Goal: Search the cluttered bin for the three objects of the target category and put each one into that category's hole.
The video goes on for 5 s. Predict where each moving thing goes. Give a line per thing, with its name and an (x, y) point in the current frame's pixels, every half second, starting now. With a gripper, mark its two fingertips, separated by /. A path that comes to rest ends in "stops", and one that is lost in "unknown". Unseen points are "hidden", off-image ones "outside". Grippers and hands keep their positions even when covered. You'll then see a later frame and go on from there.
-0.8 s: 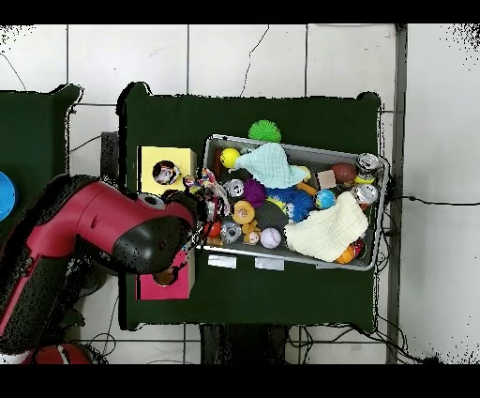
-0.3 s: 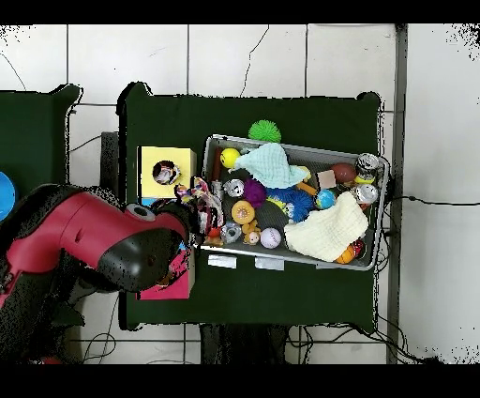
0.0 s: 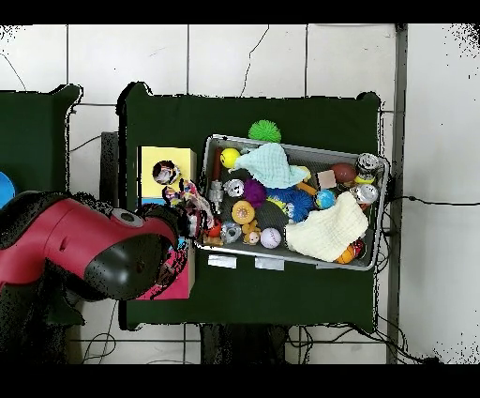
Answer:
multicolored braided rope toy: (189, 201) (176, 195) (174, 196) (173, 197) (171, 197) (172, 196) (171, 189) (170, 182) (170, 180) stops
gripper: (190, 203)/(190, 203) (179, 197)/(179, 197) (178, 196)/(178, 196) (178, 197)/(178, 197) (180, 199)/(180, 199) (178, 198)/(178, 198) (172, 189)/(172, 189) (168, 179)/(168, 179) (168, 178)/(168, 178) (170, 175)/(170, 175) (172, 166)/(172, 166)

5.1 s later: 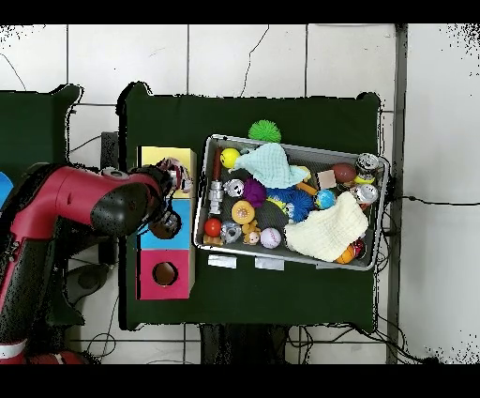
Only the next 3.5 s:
multicolored braided rope toy: (171, 176) (170, 174) (169, 173) (170, 172) (171, 172) (172, 170) (198, 163) (224, 151)
gripper: (172, 165)/(172, 165) (168, 165)/(168, 165) (169, 165)/(169, 165) (169, 165)/(169, 165) (170, 163)/(170, 163) (171, 162)/(171, 162) (201, 155)/(201, 155) (235, 150)/(235, 150)

